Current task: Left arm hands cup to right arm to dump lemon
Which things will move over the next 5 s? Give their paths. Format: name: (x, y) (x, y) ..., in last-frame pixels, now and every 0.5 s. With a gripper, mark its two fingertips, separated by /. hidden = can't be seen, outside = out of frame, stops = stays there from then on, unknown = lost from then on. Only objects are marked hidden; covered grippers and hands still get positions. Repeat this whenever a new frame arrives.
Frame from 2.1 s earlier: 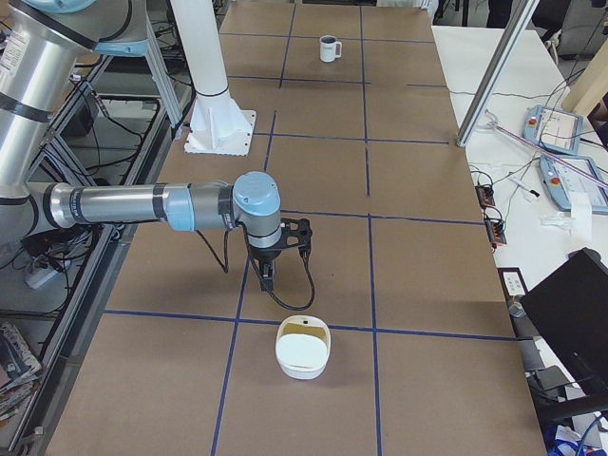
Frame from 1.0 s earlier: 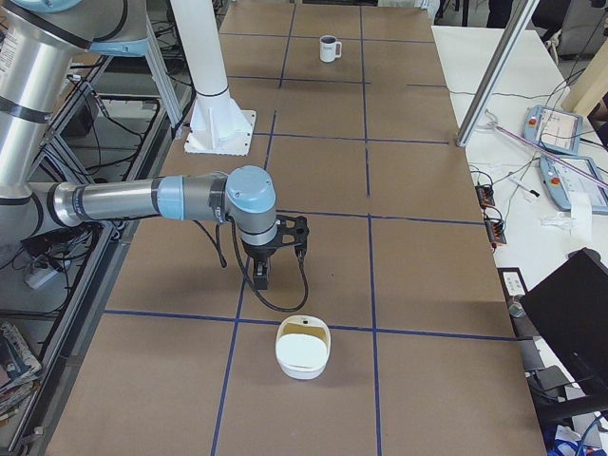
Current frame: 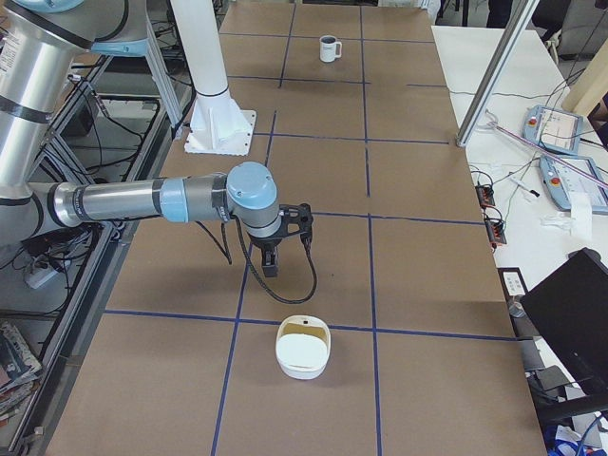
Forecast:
white mug: (330, 48) (330, 48) (330, 48) (330, 48) (335, 55) (343, 65) (352, 75) (356, 82) (357, 86) (356, 89) (346, 94)
robot's left gripper: (324, 3)/(322, 8) (335, 21)/(334, 27) (333, 35)/(332, 43) (328, 38)/(327, 45) (327, 45)/(327, 48) (340, 60)/(340, 60) (346, 74)/(346, 74) (354, 76)/(354, 77) (356, 79)/(357, 79) (347, 86)/(347, 86) (340, 88)/(340, 89)
robot's right gripper: (273, 237)/(274, 270) (285, 225)/(285, 256) (288, 219)/(289, 250) (289, 217)/(289, 247) (298, 204)/(299, 233) (312, 180)/(312, 205) (315, 145)/(314, 167) (312, 113)/(310, 133) (312, 99)/(308, 120) (310, 92)/(312, 112) (308, 98)/(312, 112)

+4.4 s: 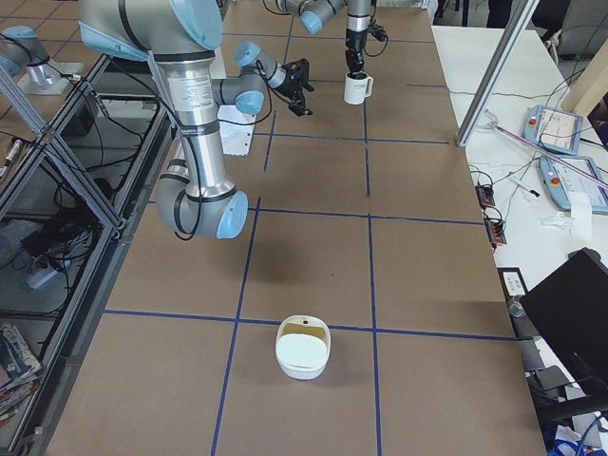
white mug: (357, 88) (348, 94) (339, 99) (330, 104) (324, 105) (318, 105) (313, 105) (311, 105) (310, 105) (312, 117) (314, 132)
robot's left gripper: (349, 85)/(349, 85) (342, 87)/(342, 88) (331, 94)/(331, 94) (323, 99)/(323, 100) (319, 101)/(319, 102) (310, 101)/(310, 101) (308, 100)/(308, 100) (307, 96)/(309, 98) (315, 81)/(320, 86) (328, 72)/(334, 77) (326, 70)/(333, 76)
robot's right gripper: (311, 92)/(311, 113) (308, 96)/(312, 112) (309, 102)/(314, 115) (310, 107)/(315, 119) (308, 107)/(314, 119) (307, 107)/(313, 119) (306, 109)/(311, 119) (303, 108)/(309, 117) (303, 110)/(308, 119) (305, 119)/(308, 132) (312, 132)/(311, 151)

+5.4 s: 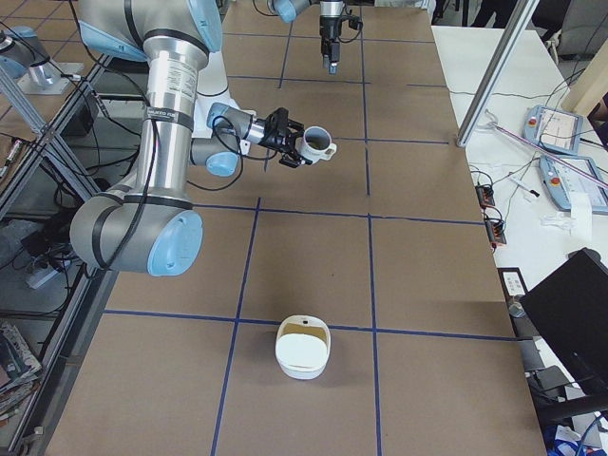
white mug: (316, 144) (313, 214) (309, 283) (306, 290) (304, 298) (303, 306) (308, 299) (315, 282) (325, 259) (339, 220) (345, 180)
robot's left gripper: (326, 71)/(332, 76) (325, 71)/(331, 76) (326, 71)/(332, 76) (325, 70)/(331, 75) (325, 67)/(331, 71) (325, 62)/(330, 65) stops
robot's right gripper: (317, 155)/(314, 177) (323, 199)/(319, 225) (312, 262)/(310, 289) (308, 273)/(306, 296) (309, 285)/(305, 292) (311, 292)/(306, 287) (309, 301)/(303, 291) (318, 279)/(312, 276) (330, 243)/(324, 256) (344, 202)/(340, 226) (349, 172)/(348, 195)

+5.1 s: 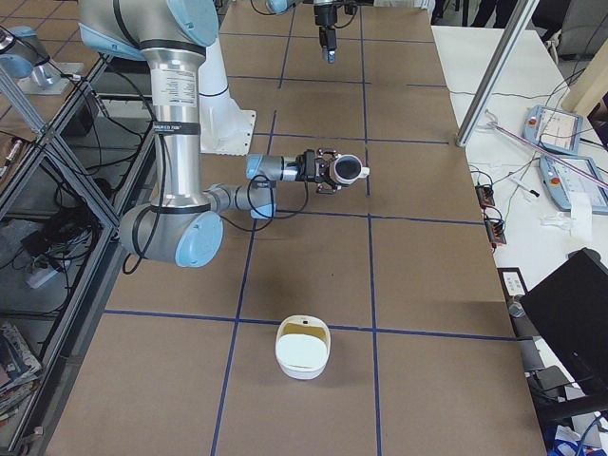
white mug: (347, 170) (337, 147) (331, 134) (328, 127) (325, 122) (321, 121) (319, 121) (320, 120) (321, 120) (333, 104) (344, 82)
robot's left gripper: (326, 62)/(332, 65) (328, 69)/(333, 73) (332, 76)/(337, 81) (322, 92)/(326, 99) (318, 98)/(322, 106) (318, 102)/(321, 110) (319, 107)/(321, 113) (319, 111)/(320, 112) (320, 109)/(320, 110) (337, 89)/(337, 89) (347, 71)/(347, 72)
robot's right gripper: (348, 163)/(348, 186) (337, 140)/(338, 159) (328, 129)/(330, 143) (325, 126)/(328, 137) (324, 125)/(327, 136) (320, 123)/(322, 134) (318, 122)/(320, 133) (318, 122)/(321, 132) (316, 129)/(319, 138) (316, 130)/(319, 139) (331, 126)/(336, 137)

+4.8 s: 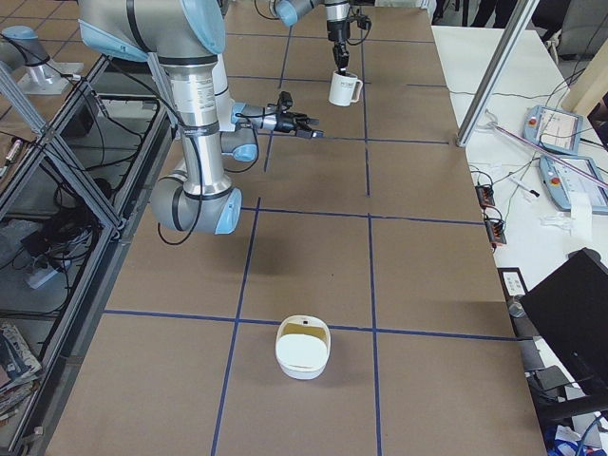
white mug: (344, 89) (345, 68) (347, 47) (341, 44) stops
robot's left gripper: (344, 76)/(344, 77) (355, 56)/(355, 56) (348, 41)/(348, 41) (342, 38)/(342, 38) (341, 40)/(341, 40) (339, 39)/(339, 41) (339, 29)/(338, 35) (345, 4)/(342, 11) outside outside outside
robot's right gripper: (323, 124)/(328, 135) (344, 137)/(352, 151) (365, 157)/(373, 177) (367, 174)/(375, 199) (336, 201)/(343, 227) (316, 205)/(322, 233) (302, 214)/(307, 243) (289, 232)/(293, 264) (277, 240)/(278, 273) (273, 243)/(273, 276) (273, 247)/(271, 279)

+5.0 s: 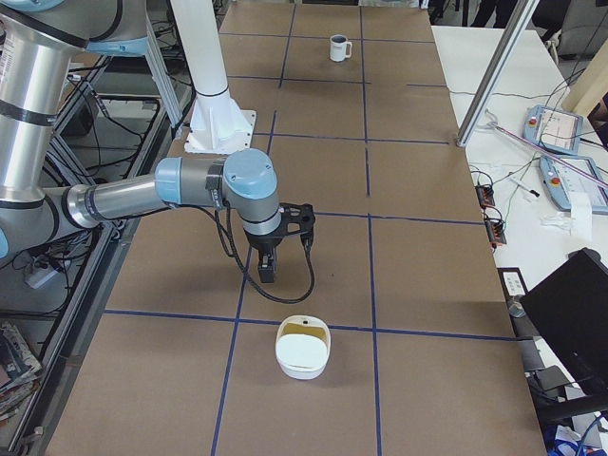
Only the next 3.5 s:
robot's right gripper: (273, 246)/(271, 279) (274, 252)/(270, 284) (274, 258)/(269, 290) (275, 257)/(270, 289) (275, 256)/(270, 288) (277, 253)/(273, 285) (286, 246)/(283, 278) (286, 243)/(283, 276)

